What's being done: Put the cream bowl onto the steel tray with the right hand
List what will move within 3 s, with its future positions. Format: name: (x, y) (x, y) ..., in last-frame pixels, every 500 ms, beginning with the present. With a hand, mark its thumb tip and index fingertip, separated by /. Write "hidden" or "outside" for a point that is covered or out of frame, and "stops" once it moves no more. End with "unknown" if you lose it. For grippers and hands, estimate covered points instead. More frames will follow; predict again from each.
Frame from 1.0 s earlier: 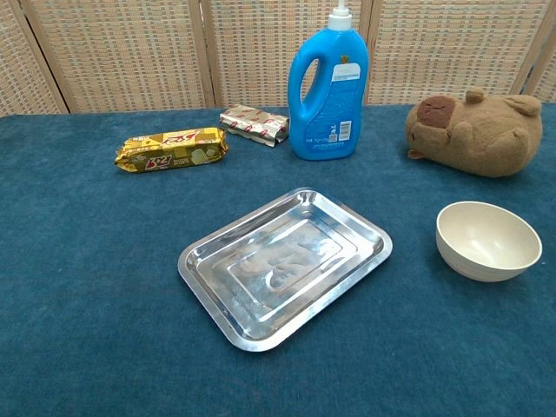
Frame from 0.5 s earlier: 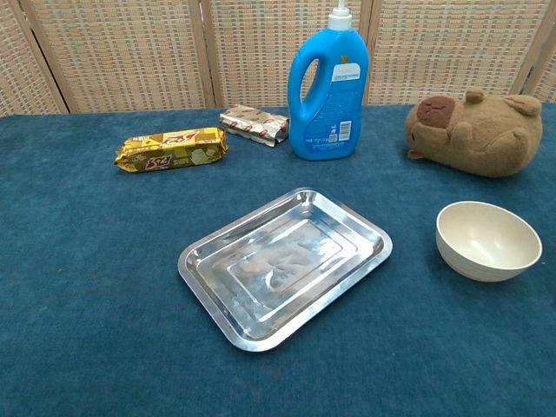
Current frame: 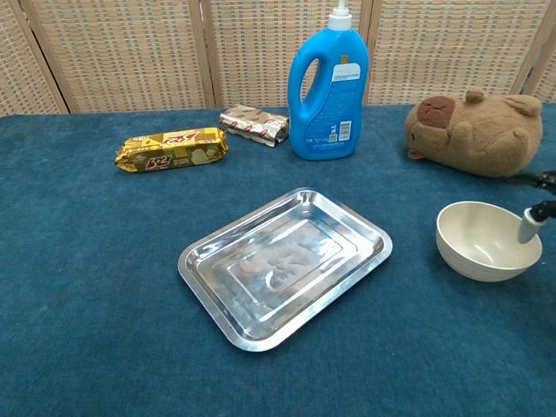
cream bowl: (488, 241) (474, 228) (437, 197) (339, 208) (289, 230) (285, 237) (289, 239)
right robot hand: (554, 287)/(522, 241) (499, 283)/(472, 250) (460, 243)/(454, 227) (373, 239)/(370, 230) (327, 254)/(323, 248) (415, 230)/(386, 193) (532, 194)/(473, 118)

